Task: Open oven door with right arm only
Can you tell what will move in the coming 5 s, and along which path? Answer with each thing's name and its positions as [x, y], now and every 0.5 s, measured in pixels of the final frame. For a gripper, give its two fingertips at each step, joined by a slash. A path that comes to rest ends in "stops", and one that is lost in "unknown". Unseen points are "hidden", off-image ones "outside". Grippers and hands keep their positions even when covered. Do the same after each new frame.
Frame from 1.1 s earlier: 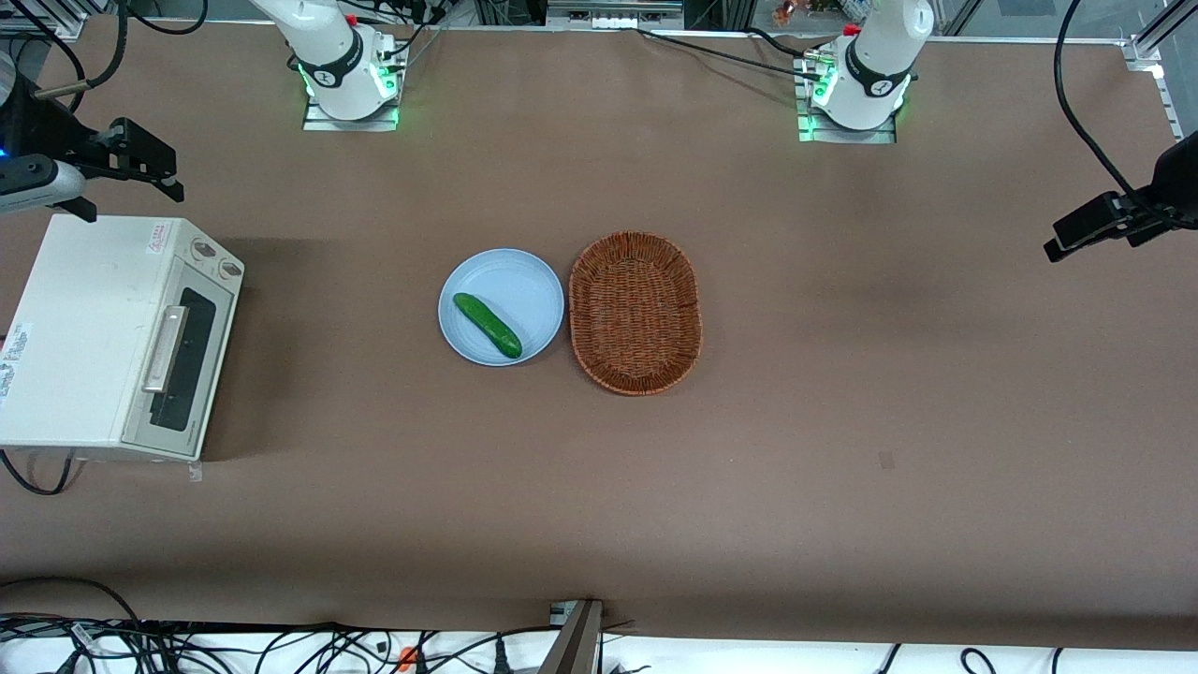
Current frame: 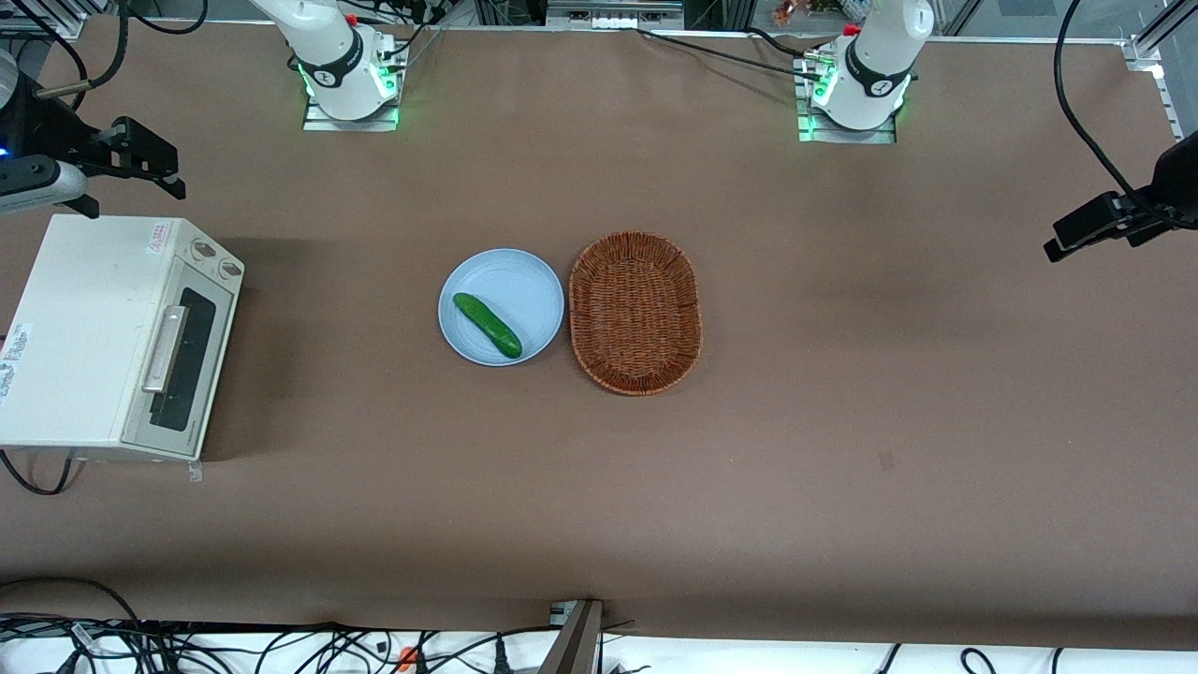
oven door with glass window: [180, 363] [180, 363] [180, 363] [180, 363] [180, 363] [180, 363] [180, 363] [183, 363] [200, 364] [226, 366] [248, 372]
gripper: [100, 212]/[178, 193] [100, 211]/[177, 193] [119, 227]/[172, 216] [153, 305]/[154, 305] [154, 344]/[154, 344] [162, 352]/[163, 352] [169, 352]/[169, 352] [175, 353]/[175, 353] [210, 357]/[211, 357] [265, 368]/[266, 368] [303, 379]/[303, 379]

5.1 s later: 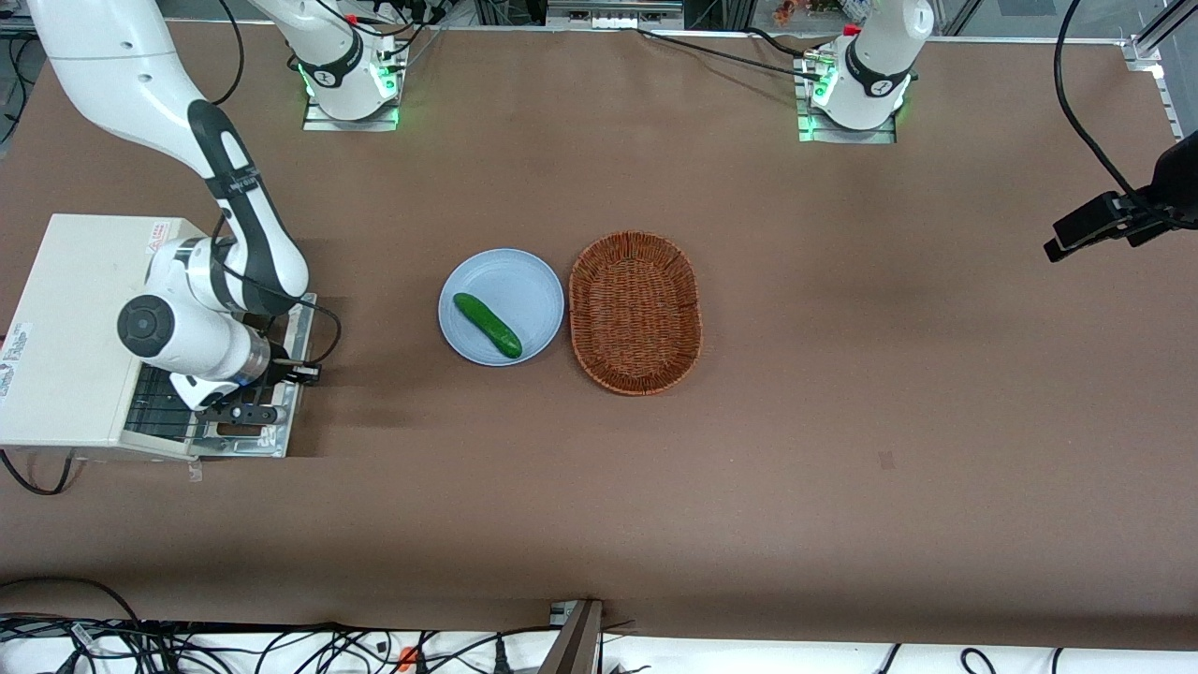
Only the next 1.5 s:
gripper: [309, 381]/[309, 381] [326, 382]/[328, 382] [289, 373]/[329, 381] [194, 265]/[262, 266]

